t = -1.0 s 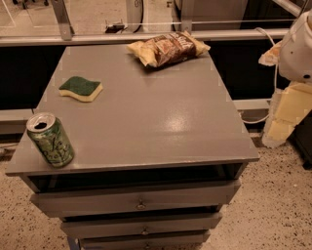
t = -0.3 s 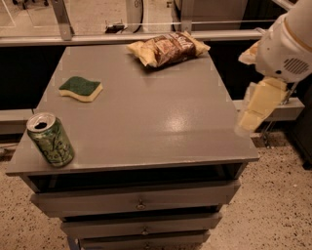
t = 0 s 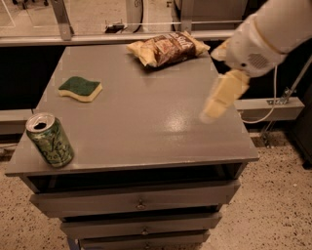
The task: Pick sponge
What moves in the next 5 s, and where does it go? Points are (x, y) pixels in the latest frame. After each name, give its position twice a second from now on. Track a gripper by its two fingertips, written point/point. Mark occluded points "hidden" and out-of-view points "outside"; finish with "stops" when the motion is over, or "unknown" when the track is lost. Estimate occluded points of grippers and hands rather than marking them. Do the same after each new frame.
green and yellow sponge: (81, 89) (81, 89) (81, 89) (81, 89) (81, 89) (81, 89) (81, 89) (81, 89) (81, 89) (82, 86) (85, 78)
robot gripper: (205, 121)/(205, 112) (174, 114)/(173, 104) (154, 110)/(155, 101) (124, 104)/(126, 95) (95, 98)/(97, 88) (82, 99)/(87, 88) (74, 104)/(81, 89) (72, 105)/(81, 88) (73, 105)/(82, 86) (79, 96)/(87, 81) (83, 88)/(91, 74)

